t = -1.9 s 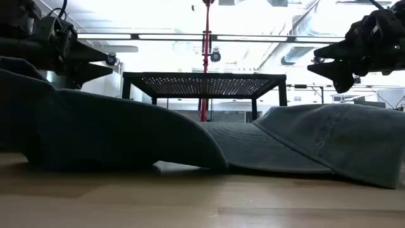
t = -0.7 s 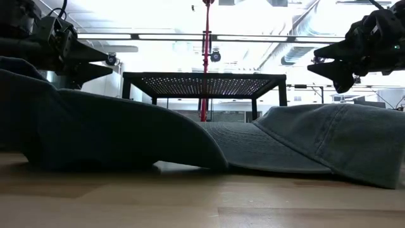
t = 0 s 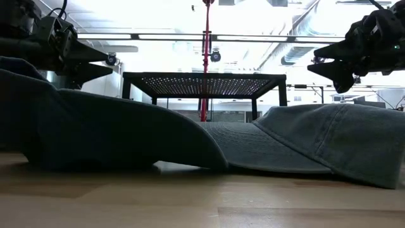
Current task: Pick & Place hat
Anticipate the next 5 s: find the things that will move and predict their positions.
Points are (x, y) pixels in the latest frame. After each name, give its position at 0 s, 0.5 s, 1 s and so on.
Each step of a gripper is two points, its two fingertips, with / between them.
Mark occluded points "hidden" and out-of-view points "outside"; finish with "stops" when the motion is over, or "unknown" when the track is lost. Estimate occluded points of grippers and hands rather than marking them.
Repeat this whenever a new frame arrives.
robot's right gripper: (313, 55)/(307, 68) (313, 55)/(307, 68) (313, 55)/(307, 68) (321, 38)/(312, 56) (324, 34)/(320, 52) (355, 19)/(348, 48) (363, 62)/(376, 84) (401, 103)/outside (376, 126)/outside (347, 135)/(376, 159) (348, 144)/(372, 164)

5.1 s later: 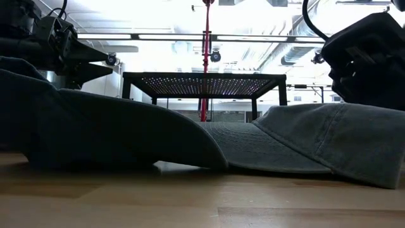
gray baseball cap: (307, 144) (311, 134) (323, 110) (336, 52) (290, 9) (259, 7) (236, 30) (230, 50) (230, 60) (231, 65) (232, 68)
robot's right gripper: (350, 146)/(371, 164) (360, 148)/(364, 152) (351, 52)/(354, 58) outside outside outside outside (233, 24)/(231, 26) (241, 58)/(240, 59) (241, 64)/(240, 66) (244, 57)/(245, 62)

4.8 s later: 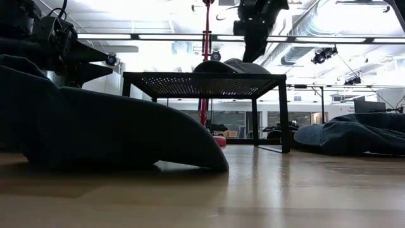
gray baseball cap: (232, 68) (232, 68) (232, 68) (232, 68) (232, 68) (232, 68) (232, 68) (229, 69) (228, 63) (230, 60) (236, 58)
robot's right gripper: (242, 66)/(243, 69) (244, 30)/(244, 39) (227, 25)/(229, 34) (204, 30)/(211, 31) (195, 43)/(205, 37) (195, 60)/(204, 52) (207, 68)/(214, 62) (210, 66)/(212, 64) (219, 50)/(219, 49) (222, 45)/(222, 45) (235, 42)/(235, 41)

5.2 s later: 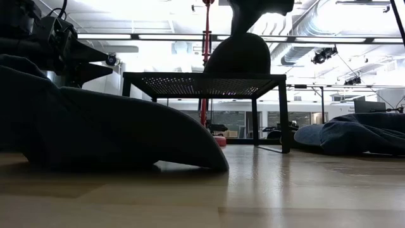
gray baseball cap: (239, 57) (240, 58) (237, 63) stops
robot's right gripper: (235, 41)/(235, 41) (236, 45)/(236, 44) (240, 48)/(235, 46) (242, 49)/(236, 47) (243, 49)/(237, 48) (246, 43)/(243, 44) outside/(261, 13) outside outside/(180, 19) (174, 116)/(174, 112) (205, 136)/(202, 123)

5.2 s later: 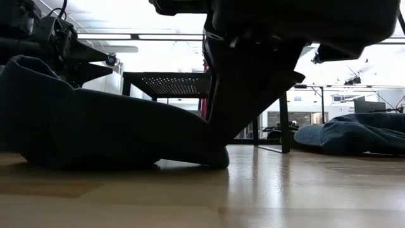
dark teal baseball cap: (103, 122) (107, 84) (112, 47) (123, 28) (139, 23) (143, 17) (138, 11) (133, 5) (129, 3) (125, 4) (121, 5)
robot's left gripper: (112, 72)/(108, 58) (112, 72)/(108, 58) (112, 72)/(108, 58) (112, 72)/(108, 58) (113, 74)/(110, 61) (111, 46)/(103, 28) outside outside outside outside outside
robot's right gripper: (206, 134)/(205, 123) (206, 130)/(206, 129) (197, 18)/(197, 19) outside outside outside outside outside outside outside outside

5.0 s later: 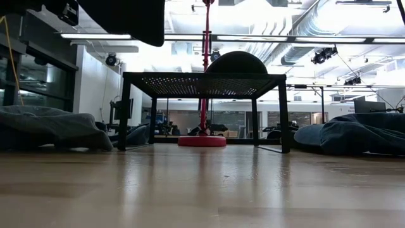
dark teal baseball cap: (121, 5) (122, 6) (116, 8) (121, 6) (134, 5) (151, 15) (165, 34) (180, 35) (172, 40) (173, 46) (175, 48)
robot's left gripper: outside outside outside outside outside outside outside outside (166, 8)/(167, 5) (170, 20)/(171, 19) (173, 20)/(173, 19)

